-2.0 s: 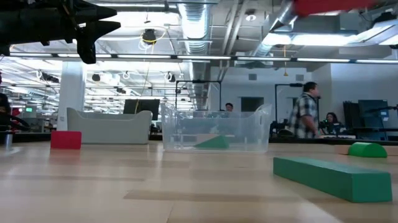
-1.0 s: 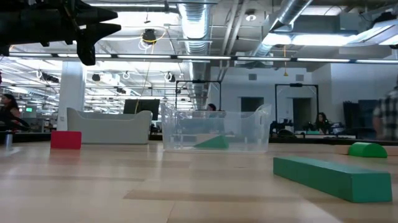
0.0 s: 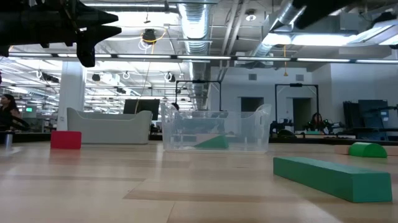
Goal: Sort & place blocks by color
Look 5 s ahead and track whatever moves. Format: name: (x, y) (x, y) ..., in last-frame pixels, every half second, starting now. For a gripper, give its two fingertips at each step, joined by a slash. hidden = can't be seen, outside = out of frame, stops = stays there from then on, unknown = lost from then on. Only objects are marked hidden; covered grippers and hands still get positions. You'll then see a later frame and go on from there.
long wooden plank: (368, 150) (368, 150) (368, 150) (368, 150) (367, 150) (359, 149) (353, 149) (353, 149) (338, 136) (315, 114) (291, 92)
robot's left gripper: (121, 28)/(118, 19) (121, 29)/(118, 20) (121, 29)/(118, 20) (121, 32)/(119, 23) (121, 32)/(119, 23) (121, 34)/(119, 26) (122, 35)/(119, 27) (122, 38)/(120, 30) (122, 39)/(121, 32) (122, 37)/(121, 29) (121, 33)/(119, 24)
robot's right gripper: (286, 9)/(292, 27) (304, 30)/(312, 39) (338, 70)/(345, 74) (396, 125)/(384, 116) outside/(388, 144) (378, 150)/(370, 145) (353, 144)/(350, 141) (343, 143)/(340, 141) (332, 143)/(327, 141) (326, 156)/(322, 153) (280, 98)/(281, 100)

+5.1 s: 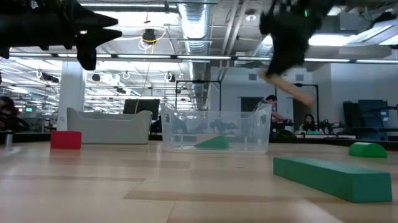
long wooden plank: (286, 88) (227, 42) (178, 16) (164, 16) (161, 19) (159, 22) (128, 58) (115, 97) hidden hidden hidden
robot's left gripper: (121, 31)/(118, 22) (122, 31)/(115, 16) (147, 35)/(140, 11) (166, 36)/(162, 10) (179, 38)/(178, 17) (175, 37)/(175, 30) (128, 70)/(131, 68) (115, 111)/(118, 110) (116, 107)/(121, 105) (115, 67)/(112, 61) (75, 127)/(62, 128)
robot's right gripper: (264, 76)/(266, 79) outside outside/(177, 2) outside outside outside/(165, 7) outside/(183, 9) outside/(185, 8) outside/(187, 12) outside/(191, 16) outside/(209, 0)

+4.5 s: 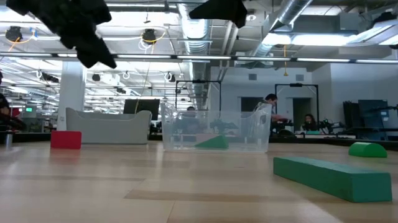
red rectangular block: (66, 140) (68, 140) (70, 139) (71, 139) (71, 139) (107, 84) (132, 1) hidden (139, 8) (139, 16) (139, 15)
clear plastic bin: (216, 129) (216, 129) (216, 129) (218, 129) (222, 129) stops
robot's left gripper: (115, 67)/(112, 61) (75, 127)/(62, 128) (74, 139)/(61, 142) (80, 121)/(72, 123) (72, 147)/(64, 150) (111, 92)/(109, 92) outside outside (150, 20)/(148, 17) stops
robot's right gripper: outside/(191, 16) outside/(209, 0) outside outside/(208, 0) outside/(209, 1) outside/(210, 7) outside/(191, 16) outside outside/(163, 12) outside/(160, 11) outside/(158, 11)

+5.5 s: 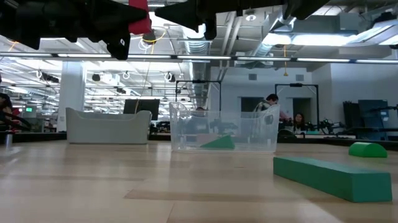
red rectangular block: (139, 15) (141, 15) (143, 15) (147, 13) (177, 9) (271, 2) hidden hidden hidden hidden hidden
robot's left gripper: (149, 20)/(147, 17) (149, 19)/(147, 16) (154, 18)/(152, 15) (154, 22)/(152, 18) (155, 28)/(150, 14) (148, 31)/(142, 15) (147, 33)/(141, 16) (147, 34)/(140, 17) (146, 35)/(140, 19) (145, 39)/(139, 23) (146, 38)/(139, 23)
robot's right gripper: outside/(158, 12) outside/(155, 14) (145, 1)/(154, 17) (148, 6)/(149, 7) outside outside outside outside (332, 75)/(344, 80) (337, 120)/(351, 121) (375, 142)/(363, 138)

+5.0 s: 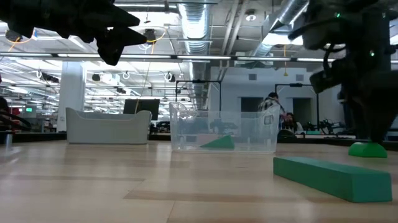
green half-round block: (368, 150) (368, 150) (332, 122) (254, 93) (228, 120) (220, 139) stops
short wooden block: (208, 139) (208, 139) (208, 139) (208, 139) (208, 139) (208, 139) (208, 139) (208, 139) (207, 139) (201, 123) (171, 88)
robot's left gripper: (146, 38)/(139, 23) (146, 39)/(139, 24) (146, 39)/(139, 24) (146, 41)/(140, 26) (144, 56)/(140, 46) (159, 59)/(160, 53) (185, 95)/(185, 94) (200, 125)/(199, 126) (201, 142)/(199, 143) (197, 123)/(197, 123) (168, 83)/(167, 82)
robot's right gripper: (375, 142)/(363, 138) (382, 166)/(363, 158) (331, 125)/(328, 126) (244, 95)/(245, 97) (226, 94)/(230, 97) (224, 96)/(228, 100) (233, 78)/(235, 82) (256, 64)/(257, 70) stops

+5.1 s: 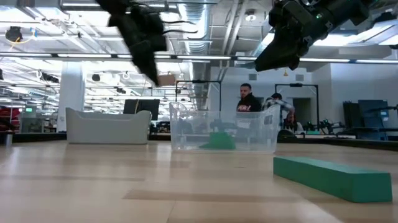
small red block: hidden hidden hidden hidden hidden hidden (124, 27) (209, 0) (240, 1) (263, 4) (295, 7)
robot's left gripper: (158, 85)/(158, 84) (118, 109)/(119, 109) (107, 88)/(107, 81) (9, 63)/outside outside outside (149, 19)/(144, 17) (218, 6)/(217, 3) (245, 6)/(246, 6) (244, 6)/(246, 5) (232, 20)/(228, 1)
robot's right gripper: (254, 62)/(255, 69) (252, 57)/(253, 64) (255, 54)/(255, 61) (255, 53)/(255, 60) (253, 34)/(252, 45) (252, 30)/(251, 41) outside/(245, 10) outside outside/(230, 14) outside/(228, 3) (360, 26)/(353, 43)

